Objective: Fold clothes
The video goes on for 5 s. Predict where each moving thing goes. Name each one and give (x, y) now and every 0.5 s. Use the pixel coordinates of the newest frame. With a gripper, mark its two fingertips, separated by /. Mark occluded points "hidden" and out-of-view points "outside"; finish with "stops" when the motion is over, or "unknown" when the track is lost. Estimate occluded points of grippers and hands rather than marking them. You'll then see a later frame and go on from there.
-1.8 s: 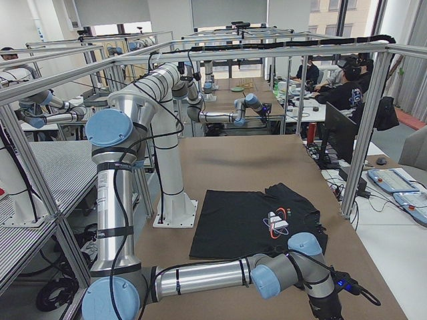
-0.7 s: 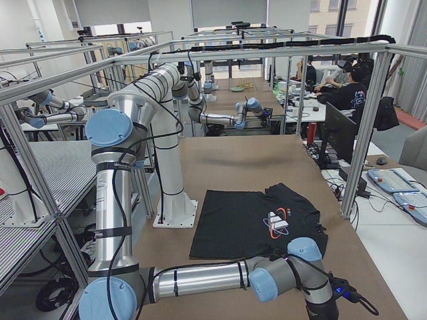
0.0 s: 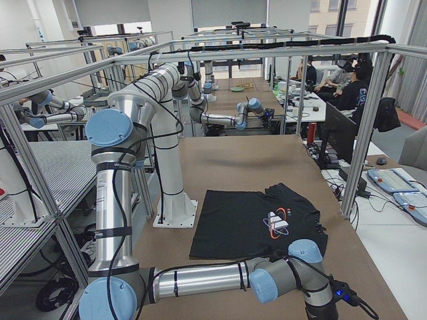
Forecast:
left gripper: (267, 131)/(270, 129) (269, 132)/(271, 130) (270, 134)/(273, 132) (273, 144)/(275, 142) (275, 154)/(277, 153) (278, 161)/(280, 160) (282, 164)/(284, 163) (284, 167)/(286, 165) stops
right gripper: outside outside outside outside outside (332, 308)/(336, 305) (319, 302)/(323, 299) (310, 298)/(315, 296) (305, 297)/(310, 294) (303, 295)/(307, 293) (300, 292)/(303, 290)

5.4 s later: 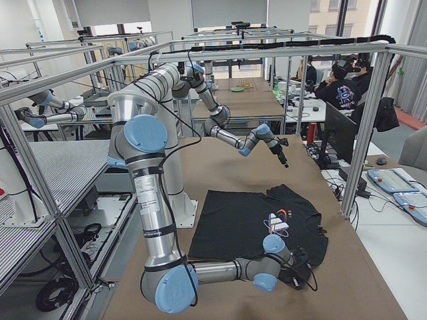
left gripper: (286, 168)/(289, 167) (287, 169)/(289, 167) (287, 169)/(290, 168) (288, 170)/(291, 169) (287, 172)/(289, 171) (285, 174)/(288, 173) (283, 177)/(286, 176) (281, 181)/(283, 179) (279, 184)/(281, 183) stops
right gripper: (298, 289)/(300, 288) (298, 263)/(300, 262) (297, 237)/(299, 235) (300, 227)/(302, 226) (299, 223)/(301, 222) (297, 219)/(299, 218) (295, 216)/(297, 215) (294, 218)/(296, 216) (293, 219)/(295, 218) stops

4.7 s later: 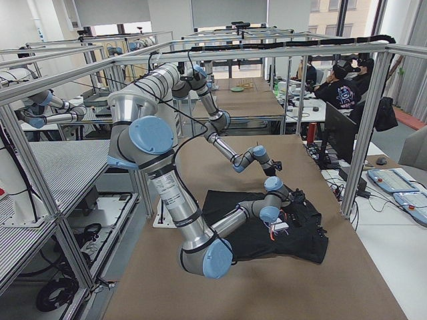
left gripper: (278, 187)/(279, 187) (278, 185)/(280, 184) (279, 183)/(281, 182) (279, 186)/(280, 186) (278, 194)/(279, 193) (276, 198)/(278, 197) (279, 198)/(281, 197) (287, 196)/(290, 194) (293, 196)/(295, 194) (296, 197)/(299, 195) (299, 198)/(301, 197)

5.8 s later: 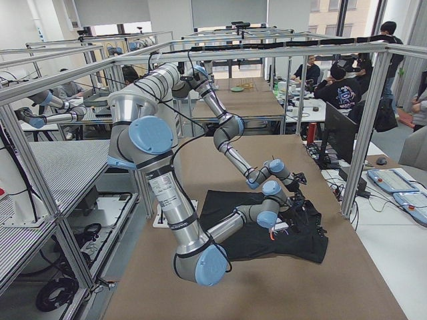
left gripper: (302, 200)/(304, 199) (305, 196)/(306, 196) (307, 193)/(309, 192) (309, 191)/(311, 190) (310, 190)/(313, 189) (304, 186)/(307, 185) (290, 179)/(293, 177) (276, 172)/(279, 170) (258, 175)/(260, 173) (248, 175)/(251, 174) (245, 176)/(248, 175)
right gripper: (290, 226)/(294, 223) (290, 226)/(294, 223) (290, 226)/(295, 223) (290, 226)/(295, 223) (290, 226)/(294, 223) (285, 227)/(290, 224) (276, 228)/(280, 225) (265, 229)/(270, 227) (244, 238)/(249, 235) (222, 252)/(226, 249) (209, 257)/(213, 254)

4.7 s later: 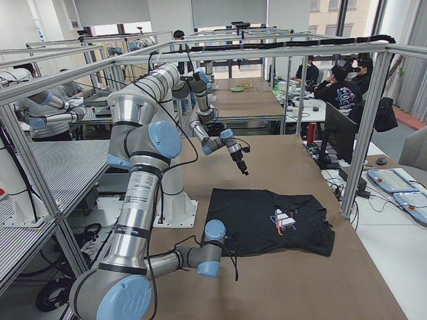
left gripper: (246, 175)/(248, 174) (245, 177)/(248, 175) (244, 178)/(248, 176) (245, 178)/(248, 176) (245, 179)/(248, 177) (239, 180)/(242, 178) (231, 182)/(233, 180) (222, 186)/(225, 184) (217, 188)/(219, 186) stops
right gripper: (215, 257)/(220, 253) (206, 257)/(210, 254) (202, 257)/(205, 254) (201, 256)/(204, 254) (201, 256)/(203, 254) (201, 254)/(203, 253) (201, 253)/(203, 252) (201, 253)/(203, 252) stops

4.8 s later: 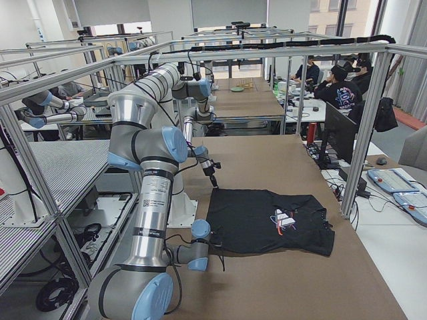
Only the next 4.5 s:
black printed T-shirt: (267, 223) (267, 222) (266, 221) (258, 219) (251, 217) (244, 215) (250, 215) (256, 215) (259, 216) (261, 219)
left gripper: (217, 189)/(218, 188) (215, 187)/(217, 186) (214, 184)/(215, 183) (213, 175)/(215, 175) (212, 167)/(214, 166) (211, 158)/(213, 158) (227, 159)/(229, 159) (244, 160)/(246, 159) (254, 165)/(256, 164) (264, 171)/(266, 170)
right gripper: (202, 252)/(204, 251) (206, 251)/(208, 250) (211, 250)/(213, 249) (214, 246)/(216, 245) (218, 242)/(220, 241) (222, 238)/(224, 237) (240, 235)/(242, 234) (258, 232)/(260, 231) (272, 238)/(274, 237) (285, 246)/(287, 244)

